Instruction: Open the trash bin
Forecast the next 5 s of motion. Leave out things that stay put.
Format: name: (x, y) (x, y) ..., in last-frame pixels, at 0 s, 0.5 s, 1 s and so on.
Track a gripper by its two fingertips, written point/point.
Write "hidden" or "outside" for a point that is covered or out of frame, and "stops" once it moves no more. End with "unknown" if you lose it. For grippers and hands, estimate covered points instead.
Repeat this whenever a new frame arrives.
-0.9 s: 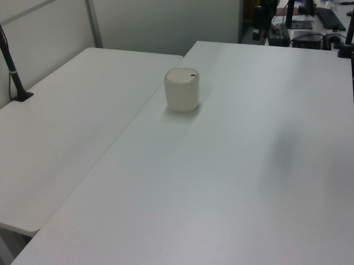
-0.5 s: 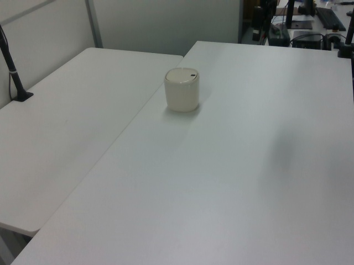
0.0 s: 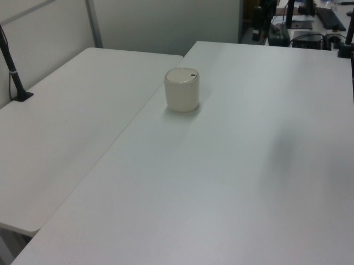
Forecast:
gripper: (265, 31)/(256, 41) (266, 31)/(256, 40) (266, 31)/(256, 40) (264, 31)/(258, 41) (259, 33)/(256, 42) (246, 37)/(246, 37) (225, 42)/(225, 42) (204, 53)/(204, 53) (194, 65)/(194, 65) (191, 70)/(191, 70) (189, 75)/(189, 75)

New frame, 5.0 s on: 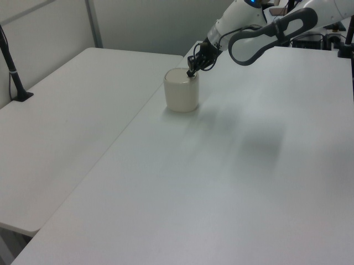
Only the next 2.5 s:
gripper: (189, 75)/(189, 75) (188, 59)/(188, 59) (211, 40)/(210, 40) (247, 32)/(234, 34) (269, 32)/(252, 37) (272, 31)/(262, 38)

